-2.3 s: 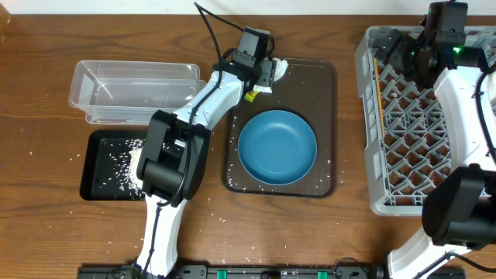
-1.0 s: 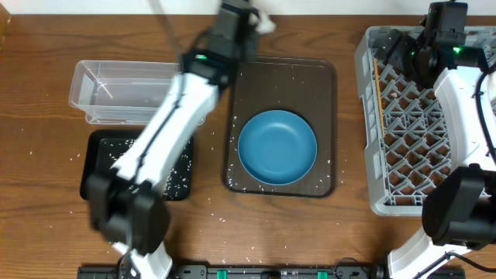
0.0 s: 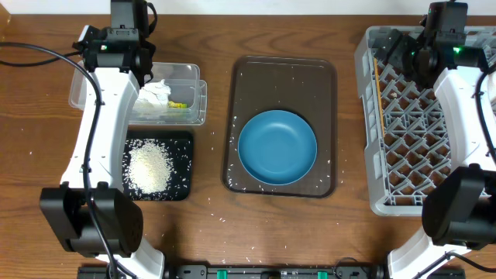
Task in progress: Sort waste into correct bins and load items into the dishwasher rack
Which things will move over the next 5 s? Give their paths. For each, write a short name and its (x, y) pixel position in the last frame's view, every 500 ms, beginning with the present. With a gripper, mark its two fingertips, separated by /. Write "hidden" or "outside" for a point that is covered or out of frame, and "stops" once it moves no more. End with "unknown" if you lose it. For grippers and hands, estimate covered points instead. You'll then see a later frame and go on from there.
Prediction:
blue bowl: (277, 147) (277, 147) (277, 147) (277, 147) (277, 147) (278, 146) (278, 144) (290, 132) (345, 77) (390, 33) (397, 31)
robot's left gripper: (123, 73)/(133, 52) (96, 68)/(109, 38) (25, 125)/(32, 84) (20, 128)/(27, 86) stops
robot's right gripper: (379, 49)/(412, 69) (379, 49)/(412, 69) (379, 49)/(412, 69) (342, 49)/(371, 63) (238, 134)/(263, 114) (236, 166)/(251, 154) (247, 171)/(255, 166) (246, 155)/(246, 155) (294, 67)/(294, 67) (387, 24)/(387, 24) (389, 28)/(389, 28)

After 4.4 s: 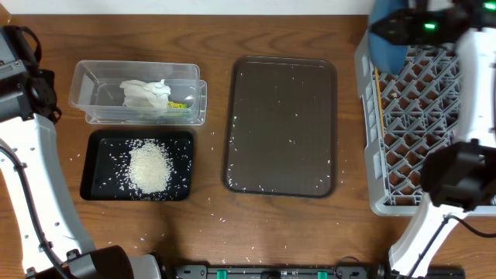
blue bowl: (389, 33) (395, 31) (406, 30) (428, 35) (432, 53) (429, 67) stops
robot's right gripper: (375, 28)/(375, 28) (388, 27)/(388, 27) (405, 35)/(405, 35) (419, 50)/(421, 53) (433, 59)/(448, 74) (444, 45)/(465, 66) (352, 64)/(385, 75) (319, 79)/(347, 81) (315, 99)/(340, 102) (300, 126)/(344, 118) (302, 138)/(346, 126)

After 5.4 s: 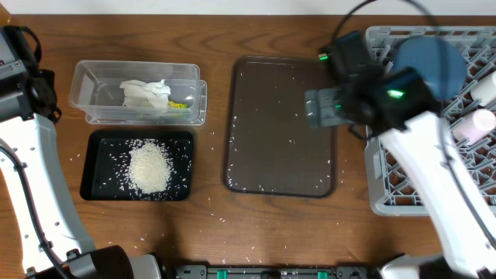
robot's left gripper: (20, 129)/(27, 86) (20, 129)/(27, 86) (20, 129)/(27, 86) (20, 129)/(27, 86) (20, 129)/(27, 86) (20, 129)/(27, 86) (20, 129)/(27, 86) (20, 129)/(27, 86) (29, 141)/(38, 100) (63, 171)/(79, 132) (108, 179)/(135, 152)
robot's right gripper: (319, 110)/(367, 104) (323, 111)/(367, 100) (330, 144)/(370, 133) (346, 154)/(387, 146) (355, 161)/(397, 156) stops

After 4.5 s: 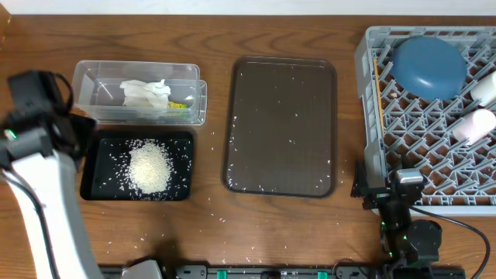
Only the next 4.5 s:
robot's left gripper: (63, 171)/(79, 132) (108, 179)/(135, 152) (118, 165)/(149, 149) (127, 159)/(159, 150) (130, 162)/(162, 153) (134, 161)/(169, 156) stops

